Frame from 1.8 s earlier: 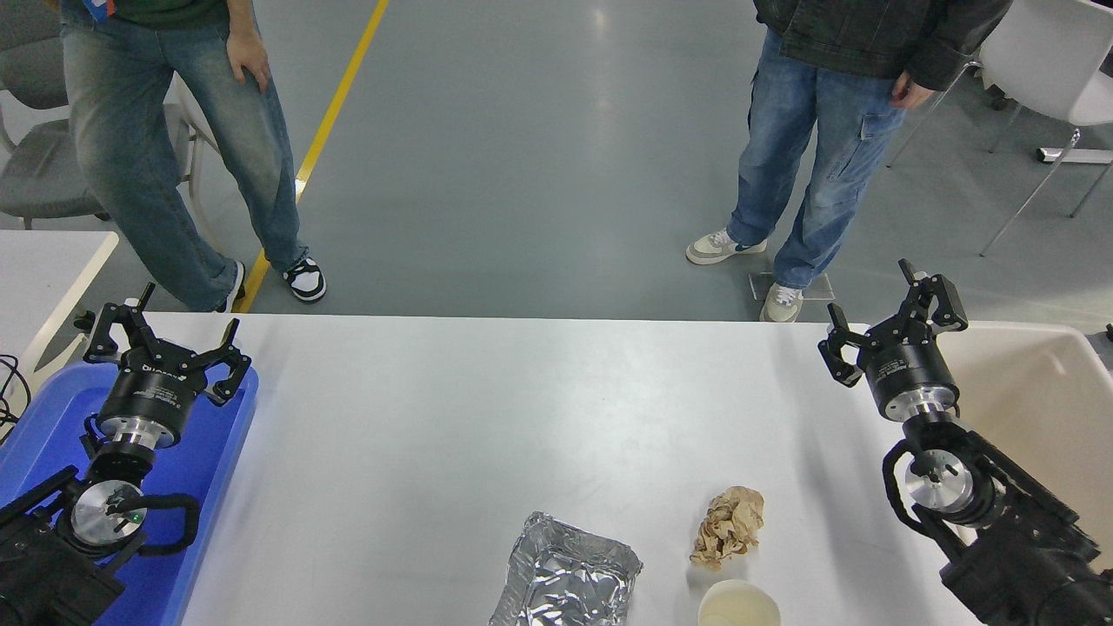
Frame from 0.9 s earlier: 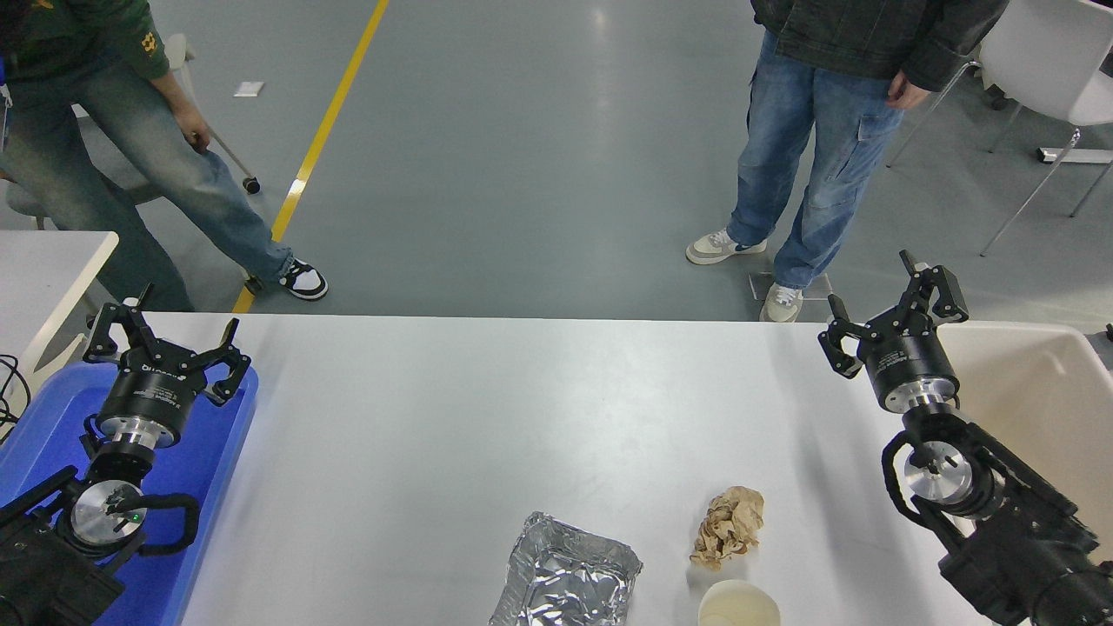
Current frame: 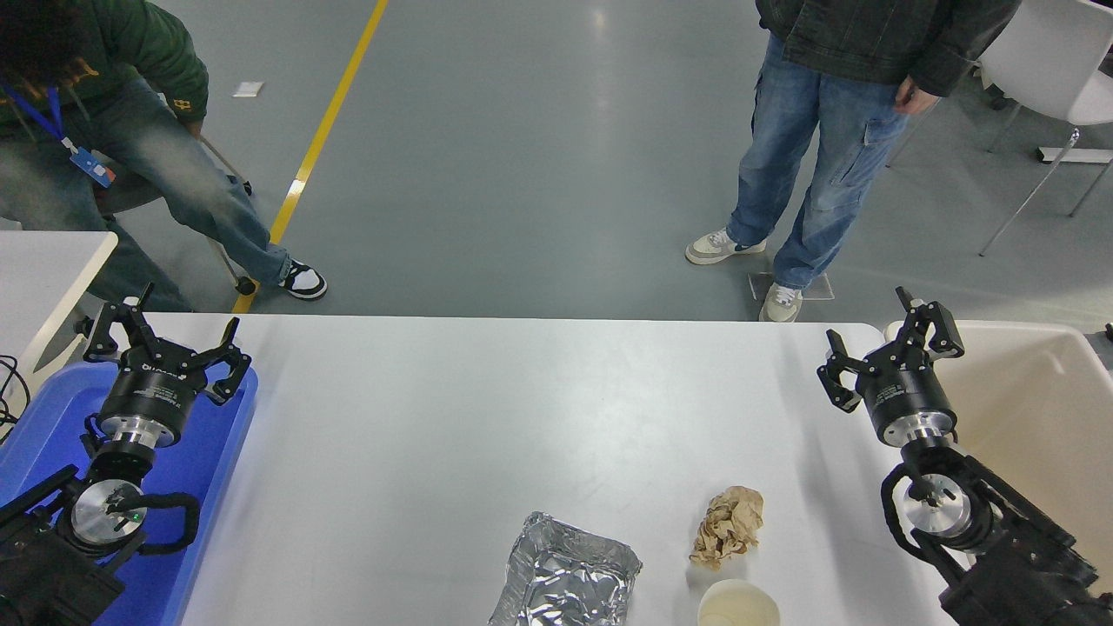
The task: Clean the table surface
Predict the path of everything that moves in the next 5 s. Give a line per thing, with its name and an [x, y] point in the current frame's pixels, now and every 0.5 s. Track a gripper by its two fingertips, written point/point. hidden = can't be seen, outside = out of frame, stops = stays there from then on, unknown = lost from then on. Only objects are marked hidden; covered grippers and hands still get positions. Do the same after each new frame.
robot's right gripper: [904, 285]/[838, 323] [904, 281]/[838, 319] [903, 280]/[837, 319] [897, 278]/[833, 319] [907, 260]/[854, 316] [811, 316]/[802, 373] [733, 416]/[754, 446] [722, 464]/[767, 477] [717, 480]/[766, 519] [735, 438]/[768, 498] [760, 397]/[794, 457]

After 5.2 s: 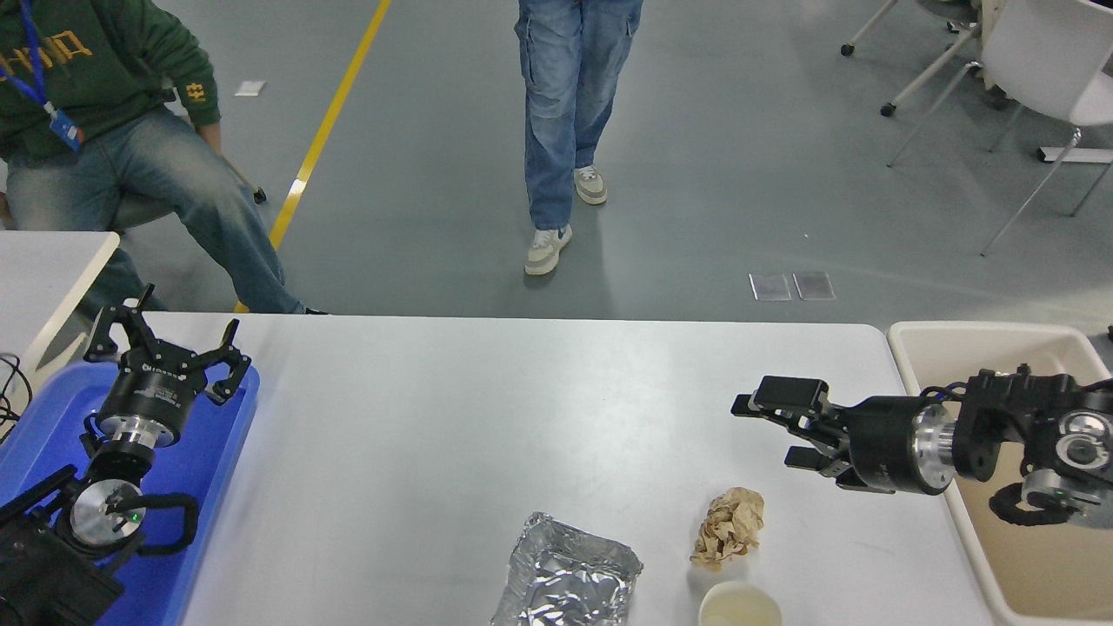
white paper cup: [734, 600] [734, 600] [734, 600] [734, 600] [734, 600] [734, 600] [730, 595] [739, 551] [784, 434] [865, 293] [944, 220]
robot's right gripper: [733, 397]/[776, 448] [681, 470]/[743, 462] [684, 568]/[736, 523] [737, 619]/[782, 567] [738, 612]/[768, 580] [727, 603]/[733, 596] [734, 588]/[734, 588] [745, 544]/[745, 544] [794, 423]/[794, 423] [894, 275]/[894, 275] [987, 206]/[987, 206]

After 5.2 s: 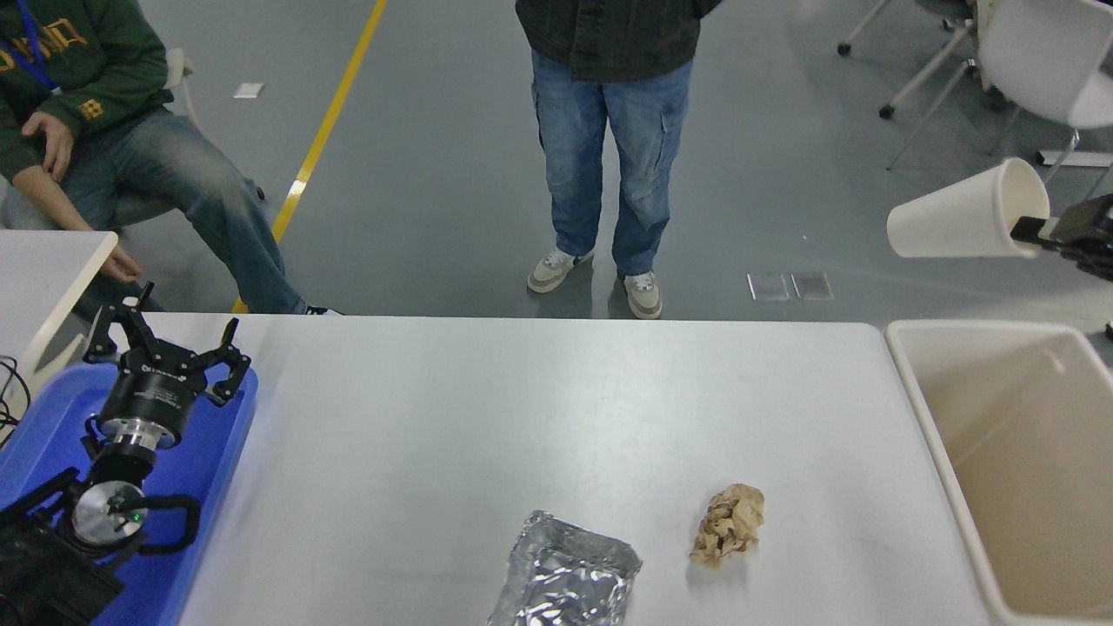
white paper cup: [970, 214] [1013, 294] [1052, 410] [1076, 454] [1037, 473] hidden hidden hidden hidden hidden hidden
robot's right gripper: [1012, 220]/[1012, 220] [1039, 319]/[1039, 319] [1073, 445]/[1073, 445] [1102, 471]/[1102, 471] [1072, 447]/outside [1078, 445]/outside [1083, 442]/outside [1075, 441]/outside [1031, 405]/[1041, 469] [942, 333]/[920, 392] [878, 337]/[861, 396]

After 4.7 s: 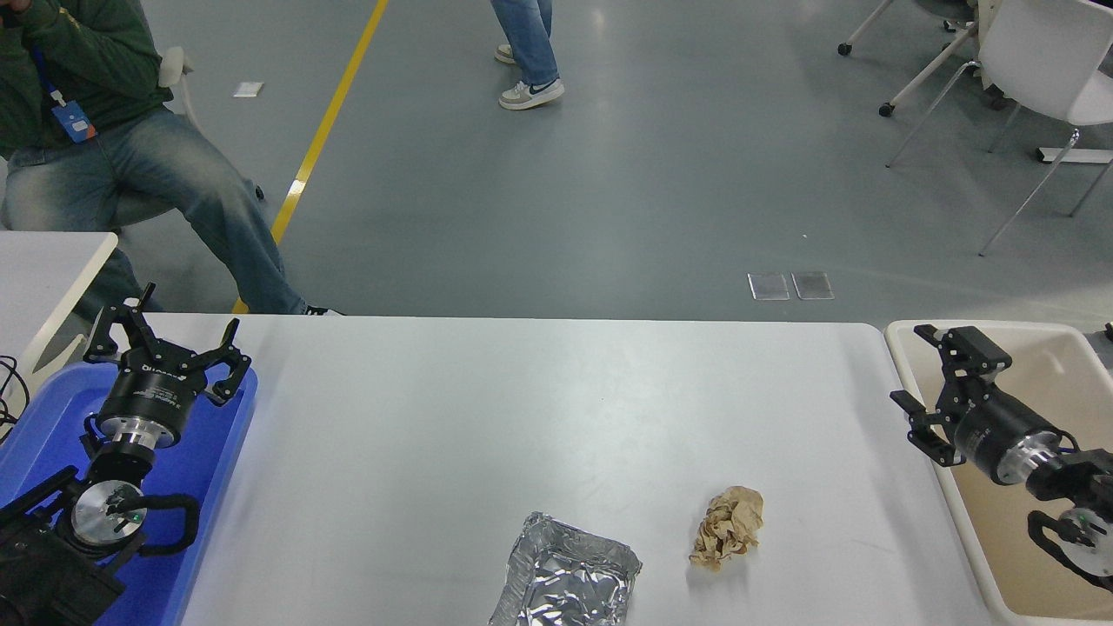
robot's right gripper: [924, 322]/[899, 382] [831, 350]/[825, 407] [769, 409]/[787, 455] [736, 497]/[769, 527] [723, 554]/[765, 588] [702, 552]/[749, 600] [632, 563]/[678, 621] [601, 590]/outside [581, 593]/[640, 624] [582, 588]/[642, 617] [587, 593]/[631, 613]

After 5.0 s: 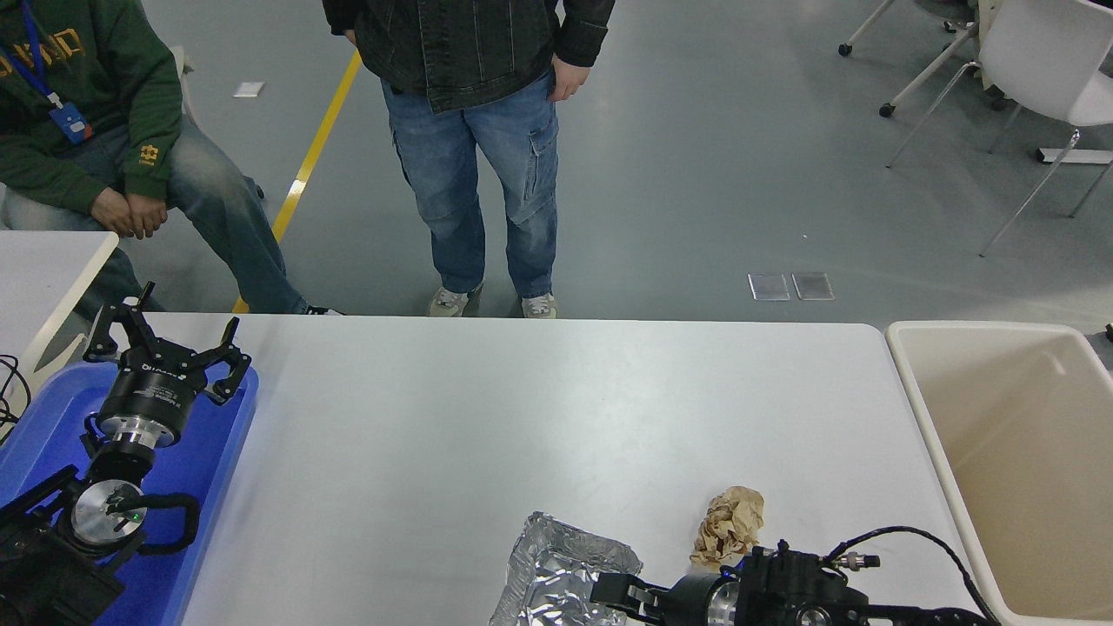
aluminum foil tray: [562, 591] [562, 591] [552, 590] [548, 587] [546, 580] [570, 558] [633, 518] [700, 446] [776, 386] [828, 369] [887, 357]
robot's right gripper: [587, 593]/[632, 613] [587, 596]/[617, 608] [587, 608]/[594, 610] [590, 600]/[590, 600] [588, 592]/[588, 592] [609, 563]/[609, 563] [673, 519]/[673, 519] [744, 442]/[744, 442] [816, 390]/[816, 390] [867, 372]/[867, 372] [922, 364]/[922, 364]

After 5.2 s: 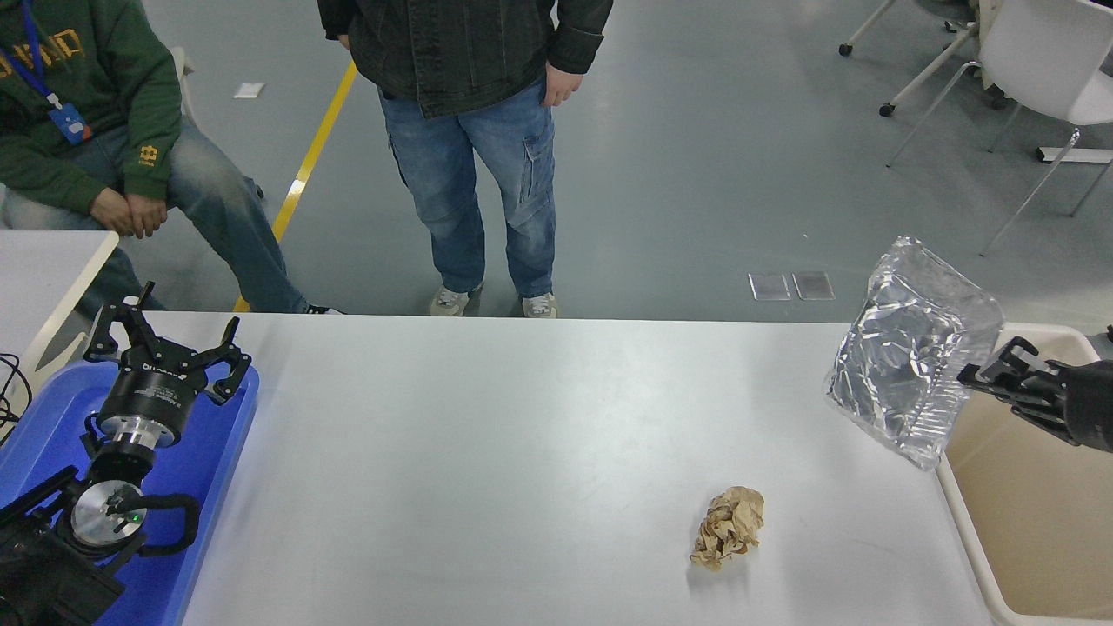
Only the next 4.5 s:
aluminum foil tray: [915, 353] [1011, 370] [1053, 403] [1065, 431] [1065, 425] [1064, 411] [1027, 448] hidden hidden hidden
robot's right gripper: [956, 365]/[956, 365] [1057, 391]/[1057, 391] [1111, 433]/[1111, 433] outside outside outside outside outside outside outside

